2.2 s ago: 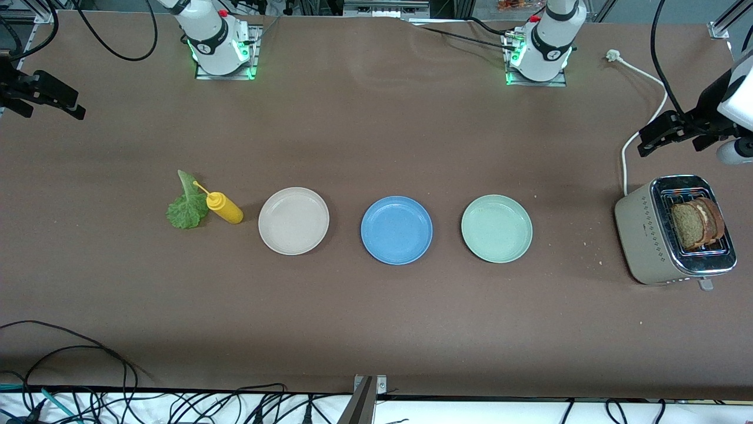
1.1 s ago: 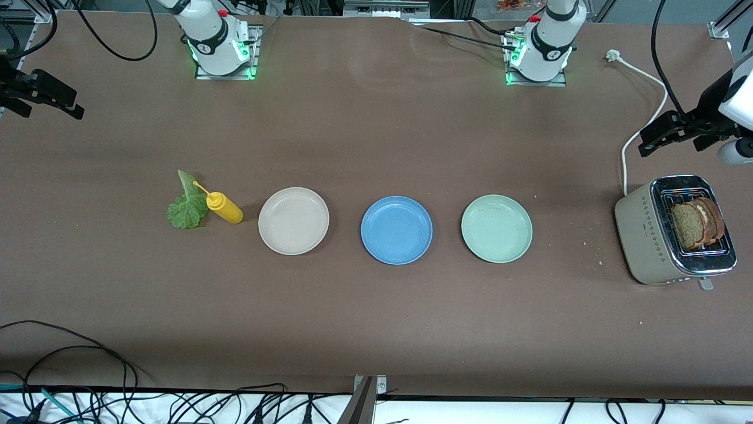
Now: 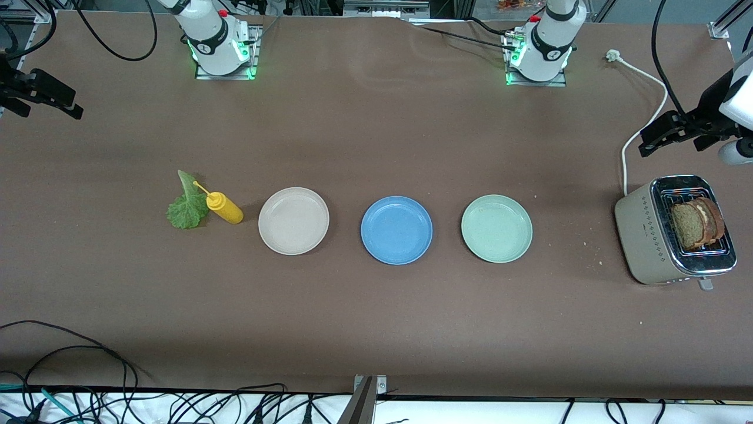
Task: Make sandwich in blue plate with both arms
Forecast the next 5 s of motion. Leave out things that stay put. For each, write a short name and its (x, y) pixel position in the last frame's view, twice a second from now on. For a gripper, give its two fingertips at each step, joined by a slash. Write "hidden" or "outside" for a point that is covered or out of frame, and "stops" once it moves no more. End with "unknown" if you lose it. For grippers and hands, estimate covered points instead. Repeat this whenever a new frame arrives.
robot's left gripper: (643, 151)/(694, 146) (643, 151)/(694, 146) (643, 151)/(694, 146) (643, 151)/(693, 146) (642, 151)/(693, 146) (642, 151)/(693, 146) (642, 151)/(693, 146) (642, 151)/(694, 146) (642, 151)/(694, 146) (642, 151)/(694, 146) (658, 152)/(713, 145)
robot's right gripper: (30, 113)/(79, 115) (29, 112)/(78, 115) (29, 112)/(77, 115) (28, 112)/(77, 115) (27, 112)/(76, 115) (22, 112)/(71, 115) (21, 112)/(70, 115) (20, 111)/(69, 115) (18, 111)/(66, 115) stops

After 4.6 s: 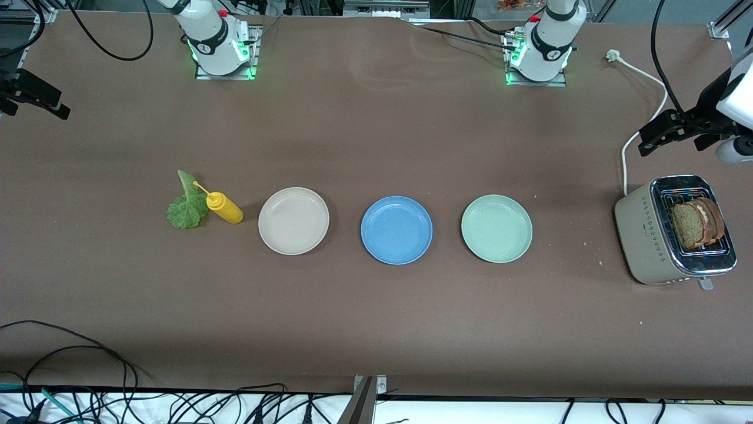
robot's left gripper: (643, 151)/(694, 146) (662, 152)/(717, 144) (681, 161)/(733, 150) (683, 180)/(732, 168) (670, 193)/(720, 185) (685, 206)/(733, 199) (685, 228)/(730, 223) (679, 231)/(722, 227) (679, 233)/(721, 228) (672, 234)/(712, 229) (676, 233)/(711, 228)

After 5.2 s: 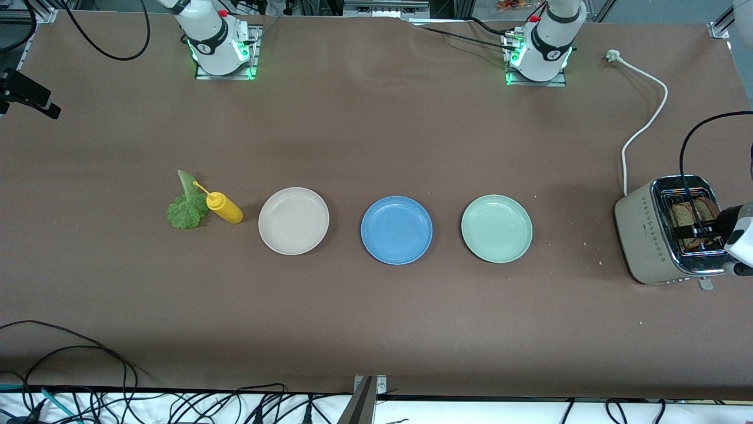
bread slice: (687, 225) (687, 225) (685, 225) (699, 218) (721, 204) (705, 206) (637, 206) (559, 207) (484, 207) (419, 204) (398, 213)
robot's left gripper: (677, 233)/(711, 228) (679, 232)/(702, 229) (688, 231)/(692, 231) (714, 220)/(718, 220) (738, 199)/(743, 199) (724, 201)/(728, 201) (650, 208)/(654, 208) (579, 214)/(582, 214) (494, 206)/(497, 206) (431, 207)/(434, 207) (407, 215)/(410, 215)
robot's right gripper: (8, 109)/(56, 114) (10, 108)/(58, 113) (10, 107)/(58, 112) (11, 107)/(59, 112) (11, 107)/(59, 112) (12, 107)/(59, 112) (13, 108)/(60, 112) (20, 107)/(68, 111) stops

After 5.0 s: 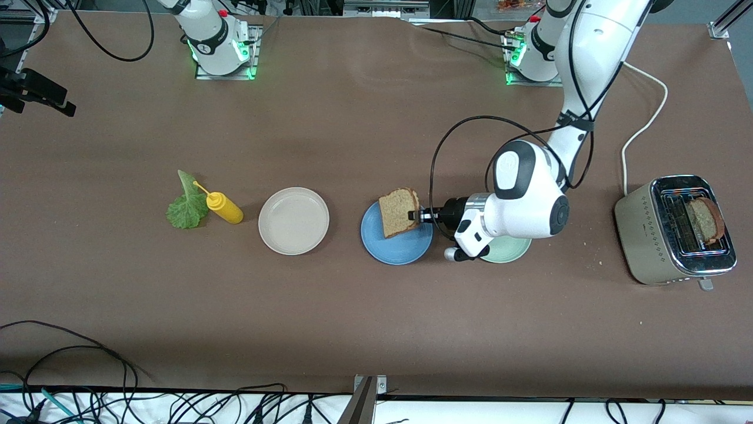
bread slice: (399, 212) (392, 220) (394, 225) (395, 229) stops
robot's left gripper: (409, 214)/(411, 214) (401, 222)/(403, 221) (400, 226)/(402, 226) (402, 228)/(405, 228) (400, 233)/(420, 233) (421, 239)/(446, 238) (469, 244)/(497, 245) (557, 236)/(591, 238) (616, 192)/(661, 195) (643, 157)/(692, 158) (643, 156)/(693, 156)
robot's right gripper: (24, 108)/(72, 112) (27, 110)/(74, 114) (33, 113)/(80, 116) (33, 113)/(80, 116) (34, 113)/(80, 116) (75, 130)/(121, 128) (96, 146)/(140, 144) (111, 178)/(152, 174) (132, 182)/(167, 178) (155, 184)/(186, 180) (172, 186)/(191, 184)

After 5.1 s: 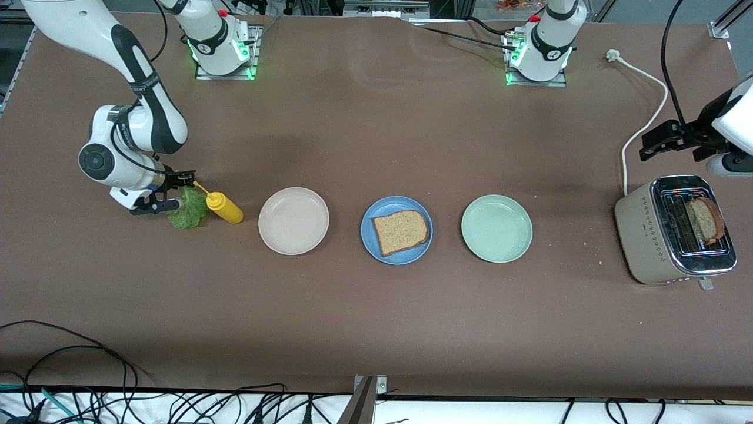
green lettuce leaf: (188, 204) (176, 215) (158, 219) (233, 214) (293, 216) (348, 220) (389, 222) stops
robot's left gripper: (643, 156)/(692, 156) (647, 156)/(697, 156) (648, 156)/(697, 156) (647, 156)/(696, 156) (649, 157)/(698, 157) (650, 157)/(699, 156) (652, 157)/(701, 156) (659, 157)/(708, 156) stops
robot's right gripper: (174, 186)/(190, 184) (171, 192)/(173, 192) (144, 192)/(146, 192) (224, 184)/(226, 184) (328, 192)/(330, 192) (393, 200)/(394, 200) (400, 202)/(401, 203) (394, 206)/(409, 212) (359, 209)/(389, 219) (282, 209)/(321, 210) (227, 199)/(269, 192)

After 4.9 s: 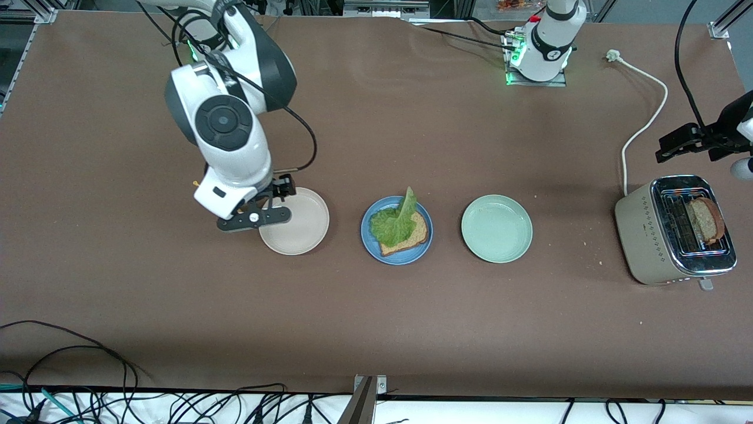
yellow mustard bottle: (224, 206) (224, 206) (224, 206) (226, 206) (228, 206) (230, 206) (227, 204) (230, 204) (241, 208) (255, 217) (268, 225)
robot's right gripper: (238, 204)/(280, 199) (187, 181)/(227, 167) (155, 189)/(184, 165) (162, 217)/(180, 188) (174, 242)/(187, 211) (216, 235)/(222, 204) (221, 221)/(223, 191) (229, 211)/(229, 198) (238, 211)/(238, 206) (239, 228)/(240, 221) (273, 224)/(274, 217)

